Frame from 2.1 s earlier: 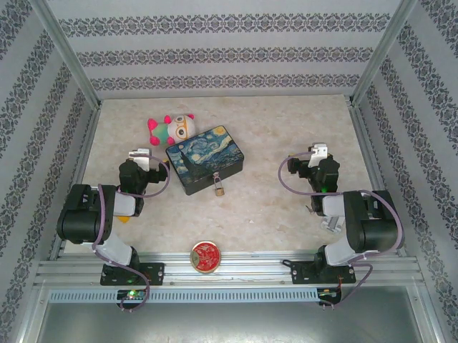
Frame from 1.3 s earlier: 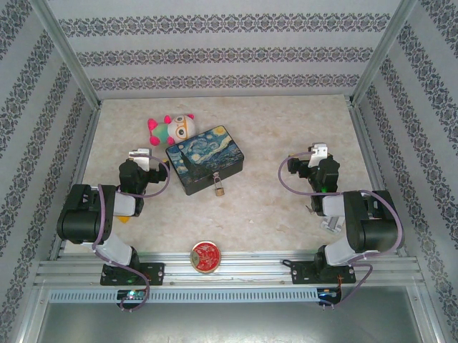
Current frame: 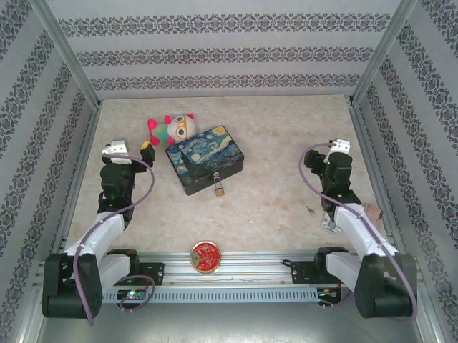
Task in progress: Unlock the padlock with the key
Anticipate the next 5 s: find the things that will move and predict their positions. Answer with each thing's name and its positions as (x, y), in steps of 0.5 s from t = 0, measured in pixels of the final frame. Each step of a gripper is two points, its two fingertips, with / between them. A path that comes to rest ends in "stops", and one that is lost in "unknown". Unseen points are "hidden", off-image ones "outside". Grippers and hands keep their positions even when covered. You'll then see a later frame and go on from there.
small metal key: (310, 209) (310, 209) (310, 209) (310, 209) hidden hidden (300, 194) (280, 185) (263, 177) (258, 173) (255, 171)
robot's left gripper: (119, 145)/(145, 142) (126, 145)/(150, 142) (128, 144)/(151, 140) (128, 143)/(151, 139) (128, 144)/(151, 140) (129, 144)/(151, 140) (129, 141)/(151, 135) (156, 147)/(176, 143) (197, 149)/(215, 149) (222, 161)/(235, 163) (240, 165)/(247, 166)
robot's right gripper: (313, 150)/(335, 155) (314, 189)/(326, 197) (315, 207)/(322, 212) (313, 210)/(319, 215) (311, 211)/(314, 214) (311, 210)/(311, 211) (305, 201)/(306, 201) (284, 187)/(284, 187) (265, 180)/(265, 180) (259, 176)/(259, 176) (257, 172)/(257, 172)

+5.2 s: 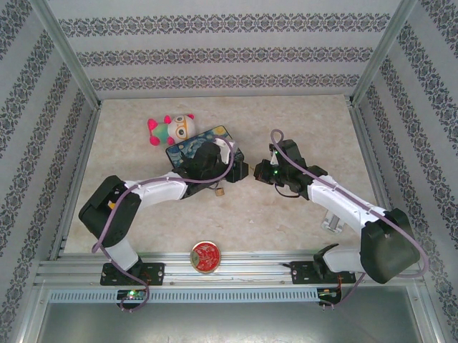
small metal key: (253, 169) (252, 169) (250, 169) (250, 169) (246, 170) (243, 168) (240, 160) (233, 156) (226, 161) stops
robot's left gripper: (244, 167)/(249, 168) (247, 165)/(252, 167) (250, 166)/(250, 166) (250, 163)/(250, 163) (243, 161)/(243, 161) (242, 165)/(242, 165) (239, 155)/(239, 155) (231, 152)/(231, 152) (224, 157)/(224, 157) stops
robot's right gripper: (255, 172)/(256, 172) (253, 173)/(254, 173) (253, 173)/(253, 173) (253, 170)/(256, 171) (259, 165)/(265, 166) (248, 172)/(252, 171) (244, 171)/(247, 169) (239, 175)/(243, 171) (230, 172)/(237, 164) (225, 173)/(232, 164) (222, 168)/(228, 162)

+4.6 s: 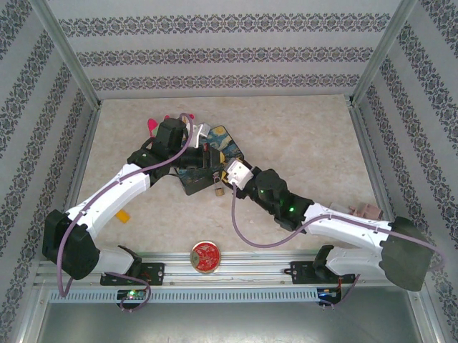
small metal key: (225, 163) (225, 162) hidden (248, 152) (237, 162) (231, 168) (230, 168) (230, 168) (230, 167) stops
robot's left gripper: (223, 159)/(223, 159) (223, 159)/(223, 159) (219, 158)/(226, 157) (197, 146)/(214, 146) (215, 149)/(225, 155) (224, 157)/(226, 162) (229, 163)/(230, 165) (233, 166)/(233, 166) (231, 162)/(231, 162) stops
robot's right gripper: (224, 172)/(232, 163) (223, 167)/(227, 163) (225, 165)/(226, 165) (245, 156)/(245, 156) (235, 172)/(235, 171) (231, 174)/(231, 173) (231, 174)/(231, 173) (230, 174)/(230, 174) (233, 174)/(235, 170) (236, 165)/(238, 163) (230, 165)/(232, 164)

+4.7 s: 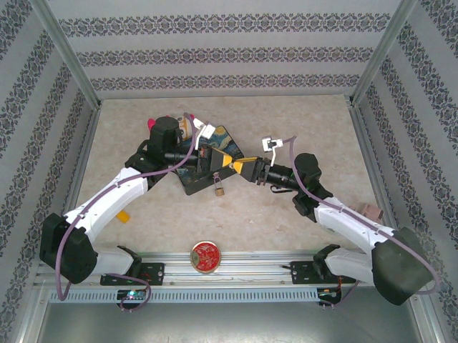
small metal key: (231, 165) (231, 163) (231, 161) (231, 161) (231, 161) (232, 160) (233, 159) (239, 161) (256, 172) (265, 185) (267, 186)
robot's left gripper: (231, 160)/(231, 160) (231, 159)/(231, 159) (232, 157)/(232, 157) (232, 157)/(232, 157) (232, 157)/(232, 157) (232, 155)/(232, 155) (232, 155)/(232, 155) (216, 145)/(229, 150) (207, 167)/(232, 171) (203, 187)/(227, 188) (205, 188)/(223, 187)
robot's right gripper: (234, 165)/(236, 163) (230, 165)/(232, 163) (231, 164)/(232, 162) (232, 163)/(233, 162) (234, 162)/(235, 161) (234, 161)/(234, 161) (233, 161)/(233, 161) (242, 163)/(242, 163) (260, 175)/(260, 175) (268, 189)/(268, 189) (270, 190)/(270, 190)

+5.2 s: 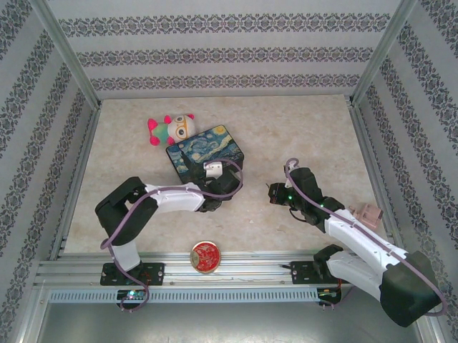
small metal key: (268, 186) (268, 186) (267, 187) (266, 186) (264, 186) (256, 190) (245, 196) (240, 198) (238, 197) stops
robot's left gripper: (207, 186)/(225, 186) (211, 186)/(223, 185) (210, 188)/(220, 186) (210, 186)/(221, 185) (213, 183)/(219, 182) (222, 182)/(228, 181) (228, 185)/(235, 183) stops
robot's right gripper: (270, 189)/(270, 189) (270, 189)/(270, 189) (269, 190)/(269, 190) (268, 189)/(268, 189) (267, 188)/(268, 188) (258, 197)/(259, 197) (247, 201)/(247, 201) (243, 199)/(243, 199) (238, 199)/(238, 199) stops

